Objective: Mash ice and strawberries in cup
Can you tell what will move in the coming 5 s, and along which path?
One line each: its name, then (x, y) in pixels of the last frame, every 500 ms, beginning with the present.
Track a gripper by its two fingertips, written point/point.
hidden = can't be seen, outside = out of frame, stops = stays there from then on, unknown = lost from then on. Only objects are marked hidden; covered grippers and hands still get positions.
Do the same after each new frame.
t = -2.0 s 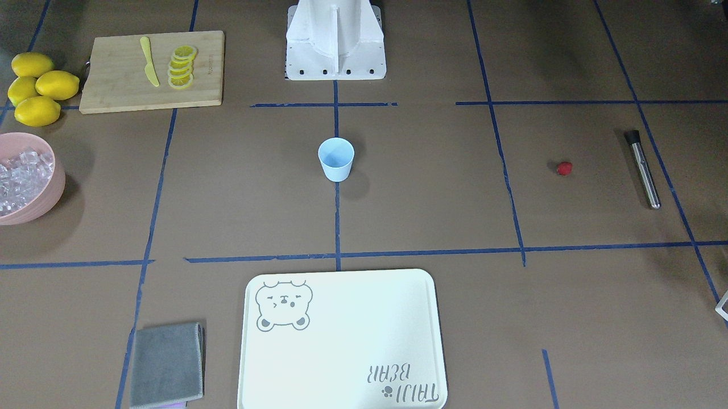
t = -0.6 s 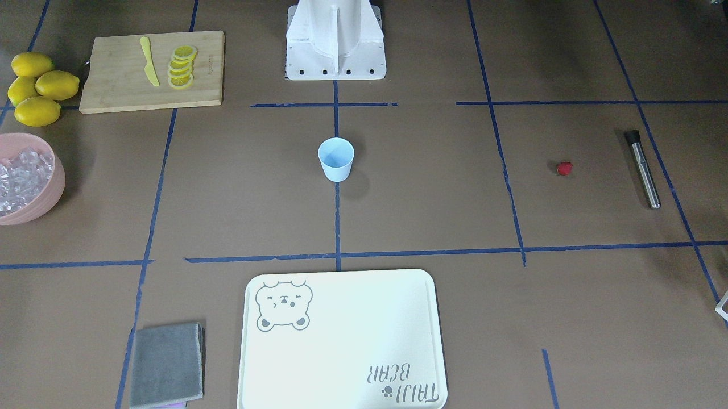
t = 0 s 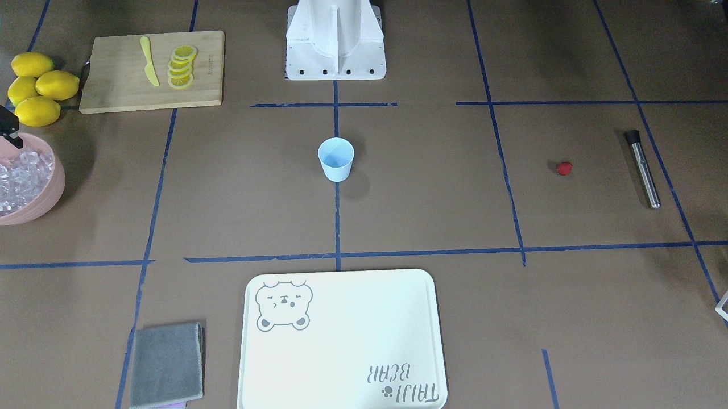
clear ice cube: (23, 174) (23, 174) (23, 174) (23, 174) (23, 174) (23, 174) (31, 173) (43, 171) (123, 171) (229, 156) (318, 145)
robot's right gripper: (19, 146)/outside (32, 160)/outside (43, 162)/(6, 175) (40, 164)/(5, 176) (41, 167)/(8, 177) (39, 169)/(12, 178) (34, 172)/(23, 176) (41, 167)/(30, 171) (139, 171)/(128, 173) (265, 156)/(254, 157) (327, 145)/(317, 146)

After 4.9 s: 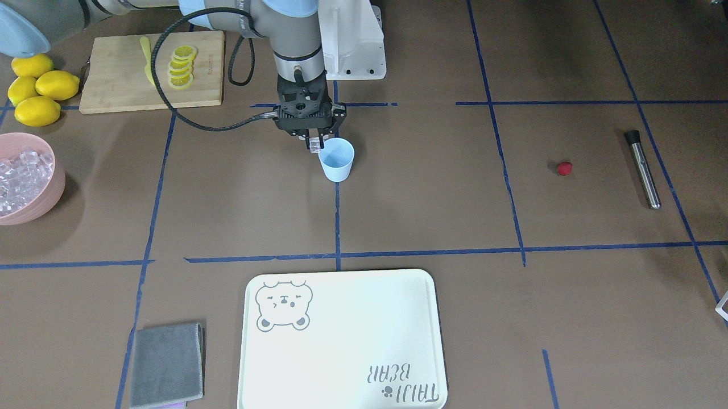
clear ice cube: (315, 144) (332, 146) (335, 153) (335, 160) stops
robot's right gripper: (321, 145)/(311, 146) (339, 147)/(329, 147) (352, 145)/(324, 146) (340, 150)/(297, 153) (230, 173)/(180, 183) (71, 163)/(17, 183) (14, 164)/outside (11, 176)/outside (24, 159)/outside (31, 158)/(2, 174) (25, 159)/outside

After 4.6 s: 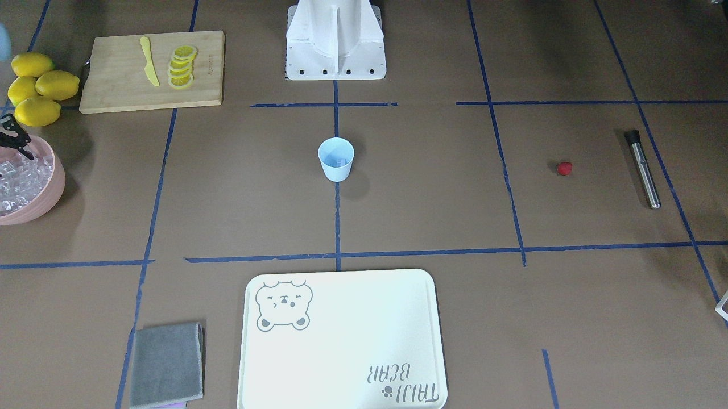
clear ice cube: (6, 168) (6, 168) (6, 168) (5, 167) (9, 163) (82, 176) (187, 161) (272, 149) (298, 152) (324, 154) (338, 158)
robot's right gripper: (31, 158)/(2, 174) (23, 160)/outside (16, 163)/outside (6, 166)/outside (11, 160)/outside (94, 171)/(81, 175) (211, 162)/(197, 165) (289, 142)/(277, 143) (324, 139)/(312, 139) (344, 140)/(332, 140) (354, 137)/(323, 137)

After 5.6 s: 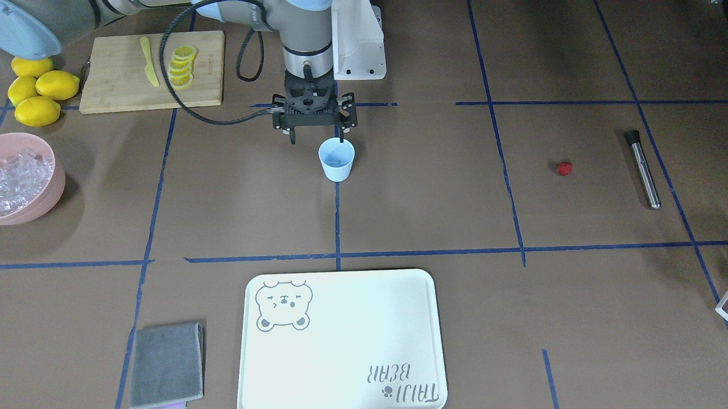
clear ice cube: (2, 192) (2, 192) (2, 192) (2, 192) (2, 192) (2, 192) (2, 192) (2, 192) (21, 188) (65, 179) (110, 170)
robot's right gripper: (340, 140)/(296, 141) (230, 160)/(179, 168) (94, 158)/(38, 172) (21, 149)/outside (12, 174)/outside (10, 187)/outside (16, 186)/outside (16, 187)/outside (6, 189)/outside (17, 182)/(5, 183) (76, 180)/(63, 183)

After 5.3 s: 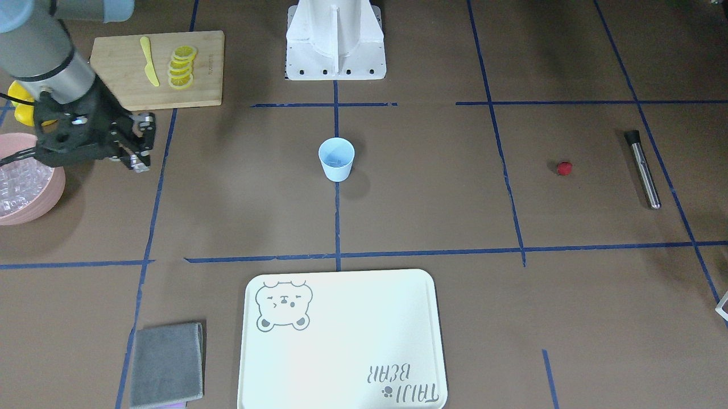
clear ice cube: (139, 164) (235, 143) (312, 132) (339, 141) (336, 154) (334, 160) stops
robot's right gripper: (148, 163)/(135, 166) (256, 131)/(244, 133) (327, 133)/(317, 135) (345, 139)/(335, 139) (353, 137)/(327, 139) (353, 142)/(310, 145) (261, 181)/(213, 188) (99, 188)/(44, 204) outside outside outside

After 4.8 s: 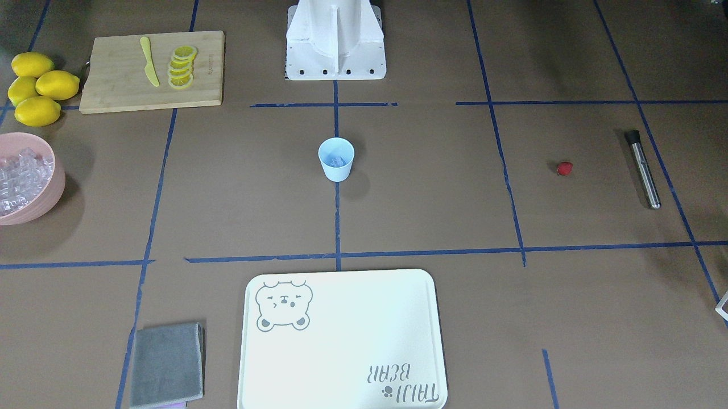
red strawberry: (564, 168) (564, 168) (564, 168) (564, 168) (564, 168) (564, 168) (563, 167) (561, 164) (547, 160) (462, 146) (394, 134)
robot's left gripper: outside outside (708, 129)/(665, 119) (638, 149)/(599, 146) (598, 171)/(561, 168) (583, 176)/(548, 172) (582, 175)/(547, 171) (570, 174)/(556, 173) (556, 164)/(544, 163) (488, 149)/(474, 148) (382, 140)/(368, 139)

